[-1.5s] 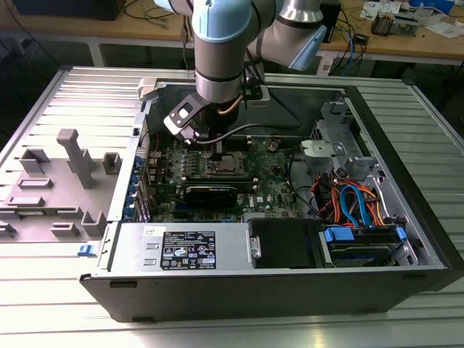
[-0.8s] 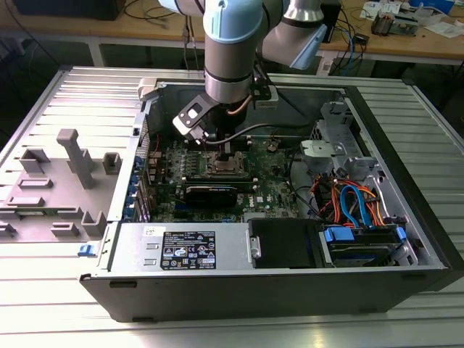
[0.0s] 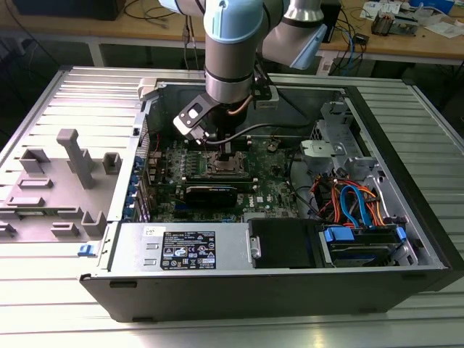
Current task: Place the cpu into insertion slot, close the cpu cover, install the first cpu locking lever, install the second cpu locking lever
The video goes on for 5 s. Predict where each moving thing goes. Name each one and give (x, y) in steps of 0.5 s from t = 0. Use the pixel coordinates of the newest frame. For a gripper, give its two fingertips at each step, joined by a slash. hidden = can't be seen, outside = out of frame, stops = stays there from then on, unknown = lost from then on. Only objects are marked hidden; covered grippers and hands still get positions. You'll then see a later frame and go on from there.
gripper: (223, 159)/(223, 159) (223, 159)/(223, 159) (227, 159)/(227, 159) (227, 159)/(227, 159) (227, 159)/(227, 159) (227, 159)/(227, 158) (228, 151)/(228, 151) (229, 143)/(229, 143) stops

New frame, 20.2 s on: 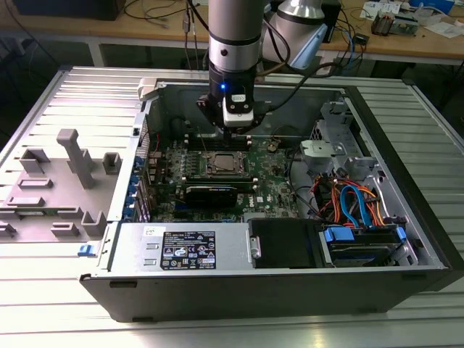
gripper: (228, 142)/(228, 142) (228, 142)/(228, 142) (228, 142)/(228, 142) (228, 142)/(228, 142) (227, 142)/(226, 142) (220, 142)/(220, 142) (218, 142)/(217, 142) (217, 142)/(217, 142) (216, 142)/(216, 142) (216, 142)/(215, 142) (212, 142)/(212, 142)

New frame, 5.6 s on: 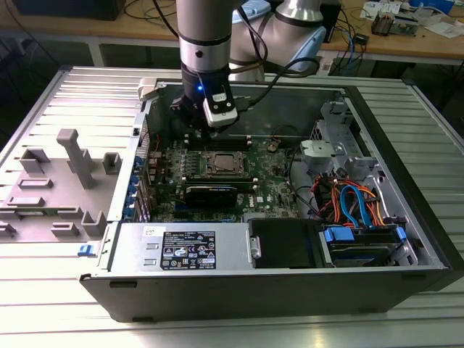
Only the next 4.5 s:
gripper: (206, 142)/(206, 142) (206, 143)/(205, 143) (208, 143)/(207, 143) (207, 143)/(207, 143) (207, 143)/(207, 143) (207, 143)/(206, 143) (201, 143)/(201, 143) (195, 143)/(195, 143) (192, 142)/(192, 142) (192, 139)/(192, 139)

